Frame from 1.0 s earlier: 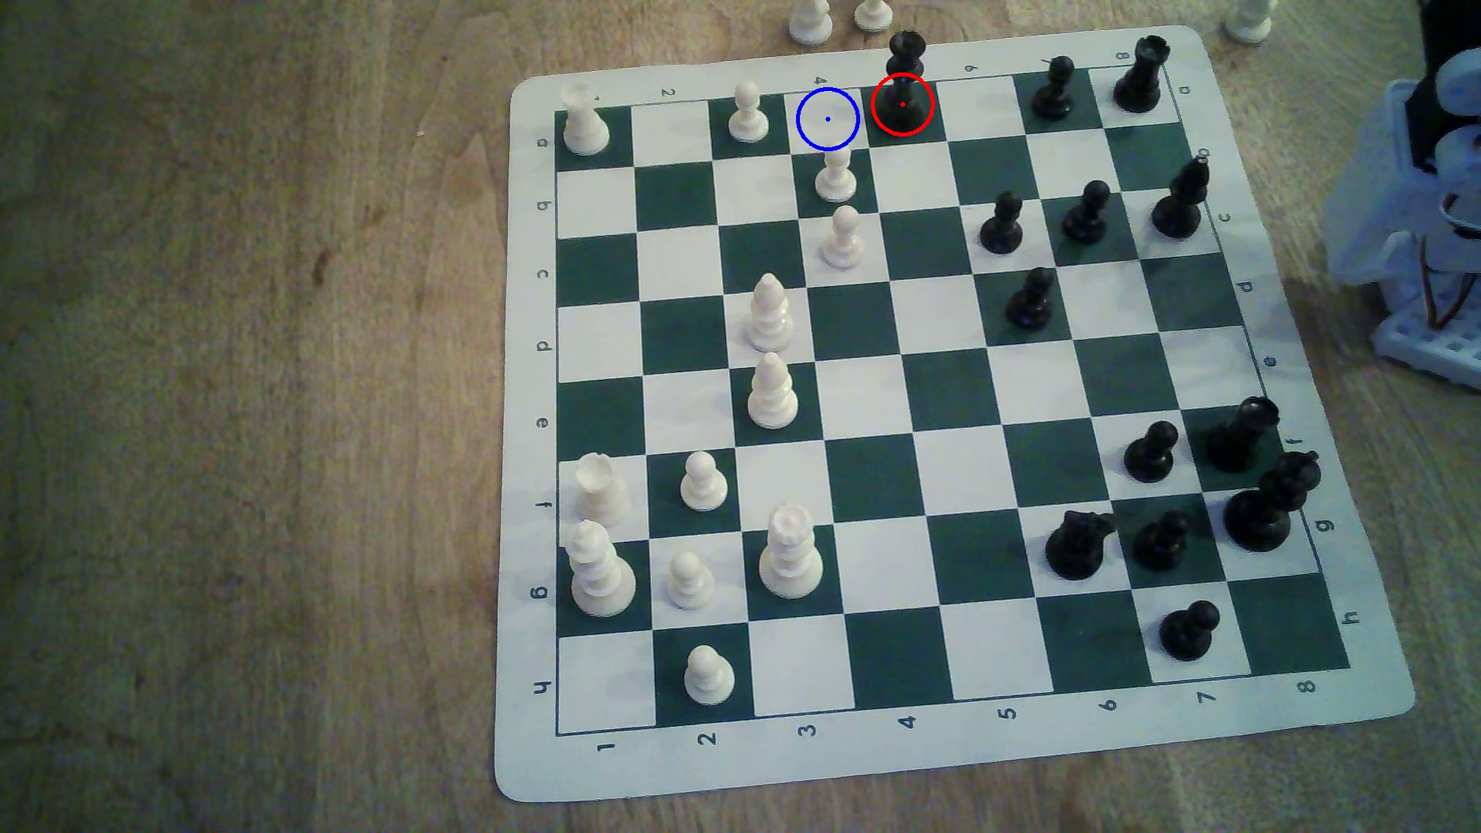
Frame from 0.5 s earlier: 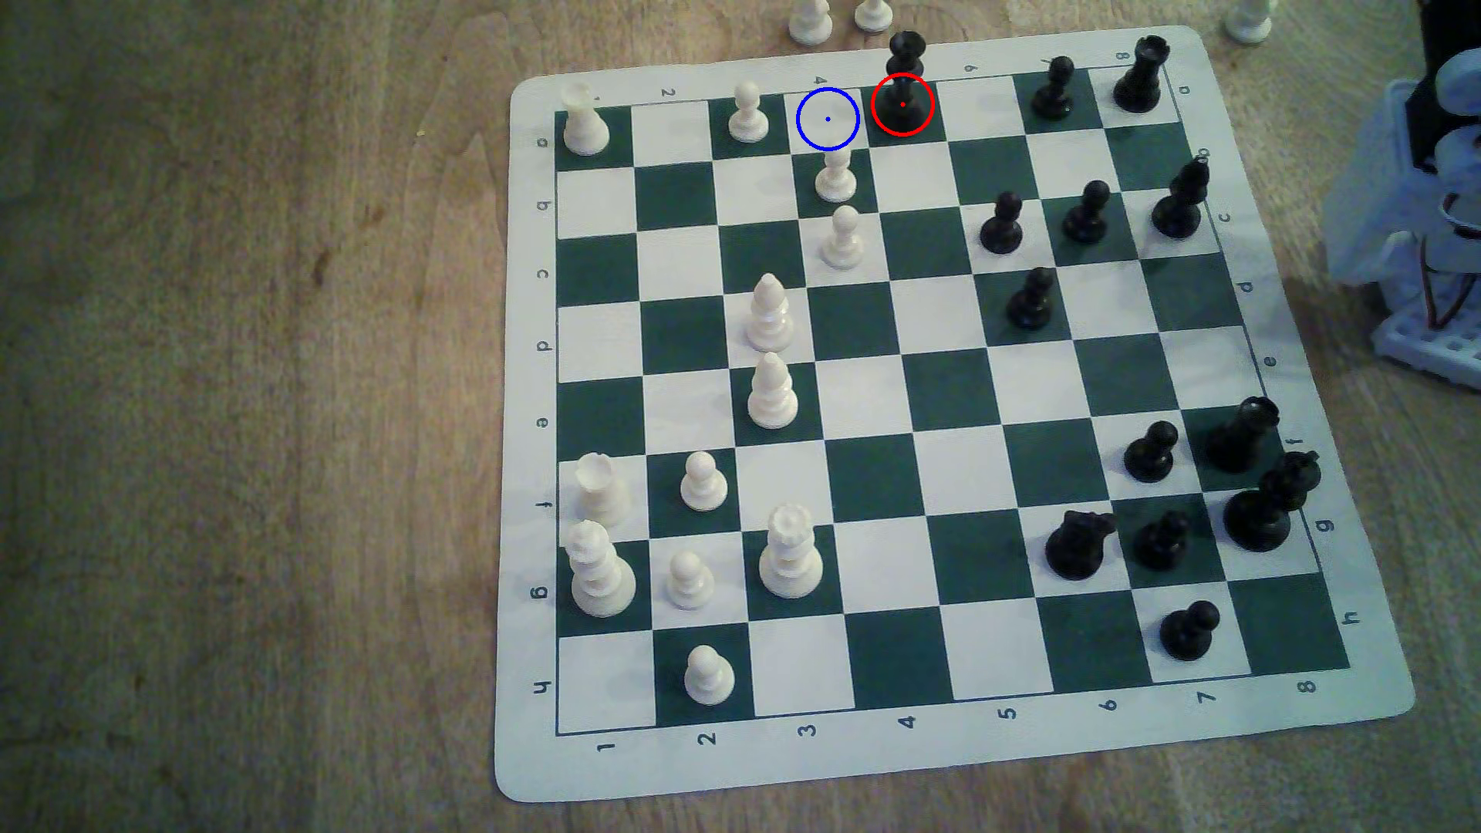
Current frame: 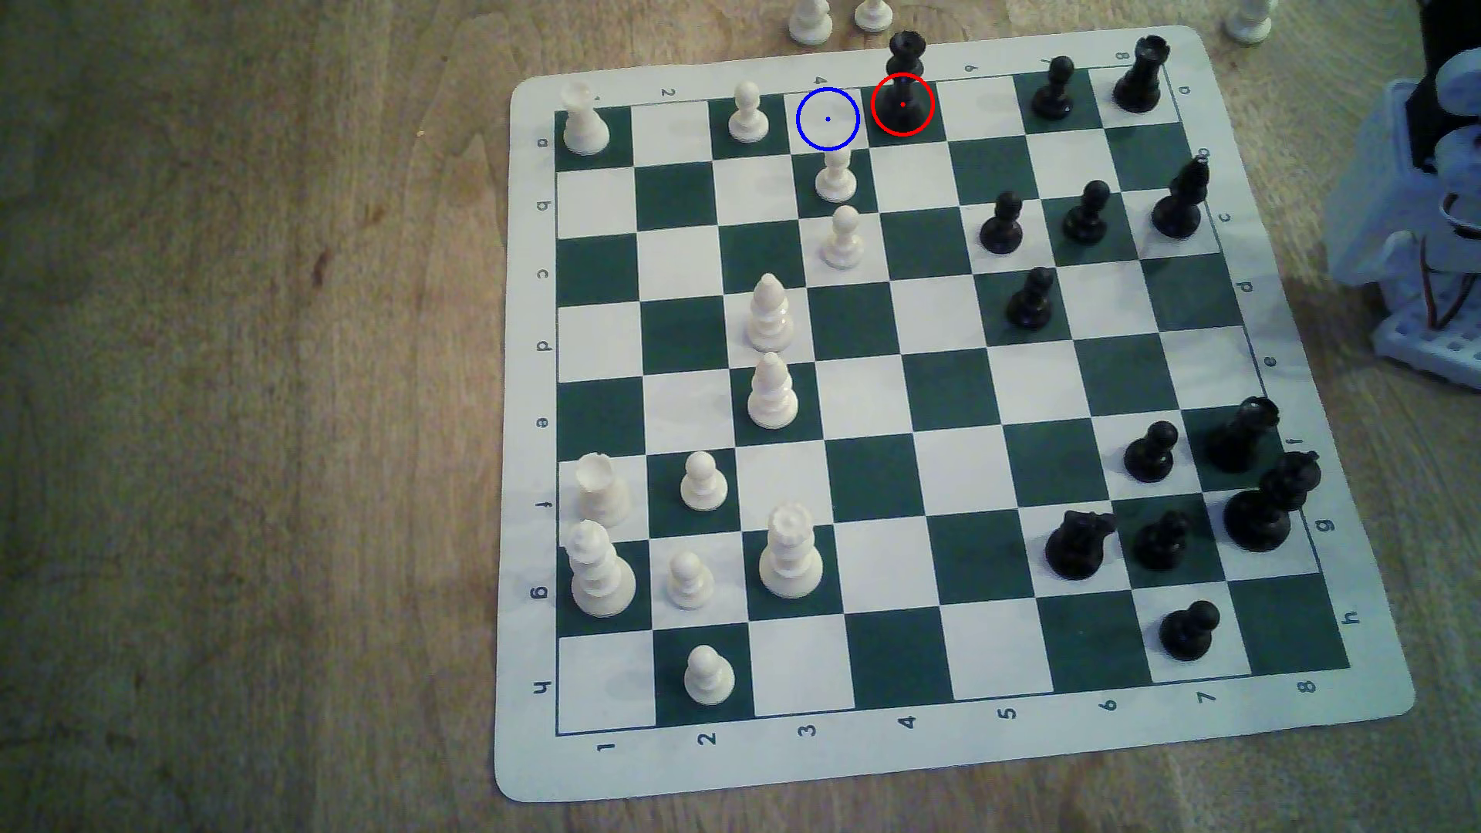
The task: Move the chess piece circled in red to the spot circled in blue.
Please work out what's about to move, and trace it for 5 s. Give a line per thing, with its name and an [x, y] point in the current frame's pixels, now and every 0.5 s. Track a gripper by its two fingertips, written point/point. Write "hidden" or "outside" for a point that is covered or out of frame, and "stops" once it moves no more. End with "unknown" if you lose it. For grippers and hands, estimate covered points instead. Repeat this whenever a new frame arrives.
black chess queen: [905, 83] [905, 83] [905, 83] [905, 83] [905, 83] [905, 83] [905, 83] [905, 83] [905, 83] [903, 59] [874, 44]
gripper: outside outside outside [1054, 54]/[1051, 77] [966, 59]/[954, 103] [907, 25]/[891, 66] [906, 34]/[890, 70] [882, 39]/[869, 69] [889, 52]/[884, 63] [893, 48]/[888, 58] outside/[849, 9]

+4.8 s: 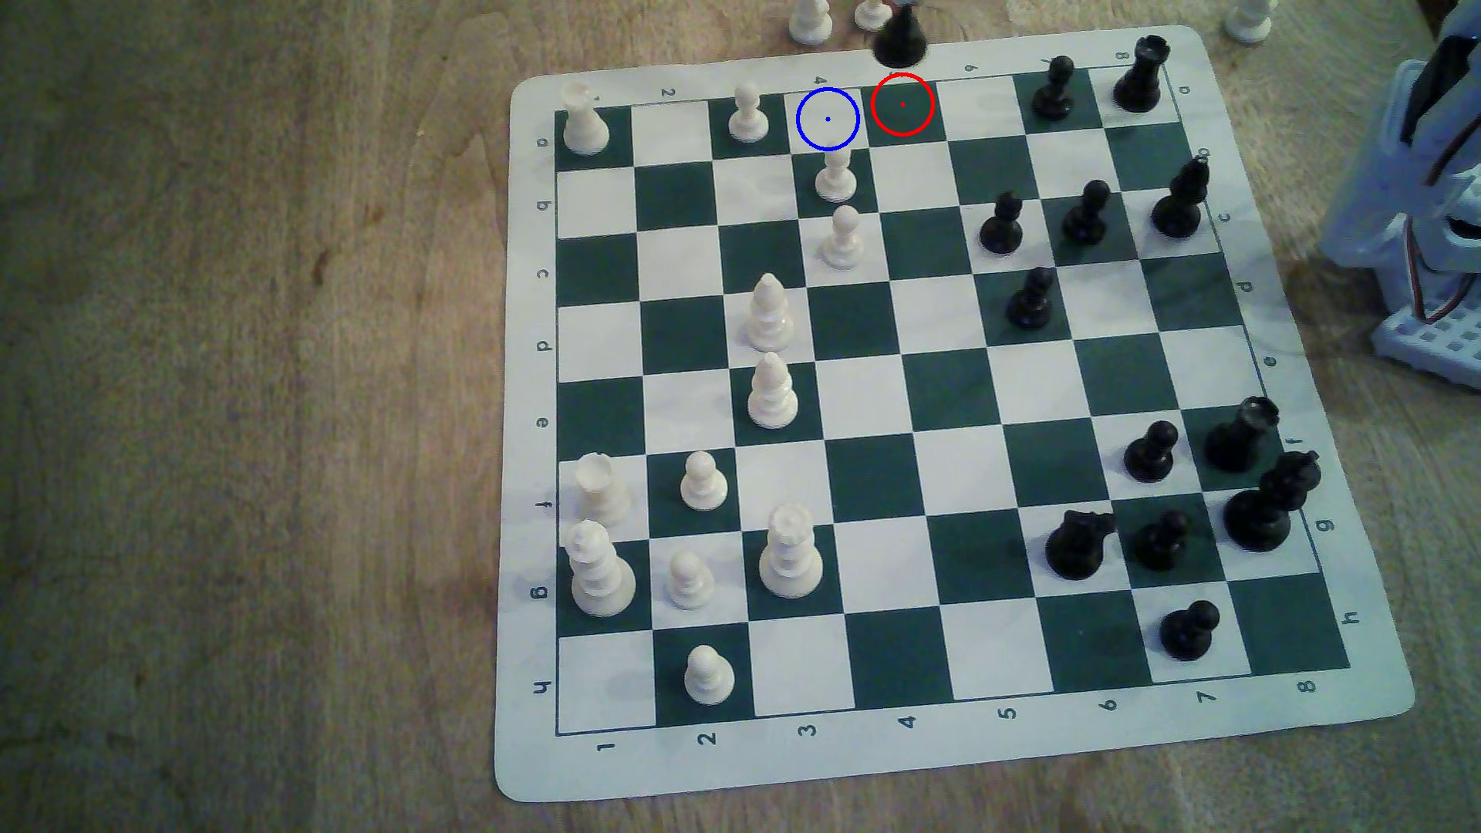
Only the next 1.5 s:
black chess queen: [900, 23] [835, 76] [831, 83] [826, 90]
gripper: outside [826, 43]/[822, 53] [815, 60]/[811, 70] [814, 59]/[809, 69]

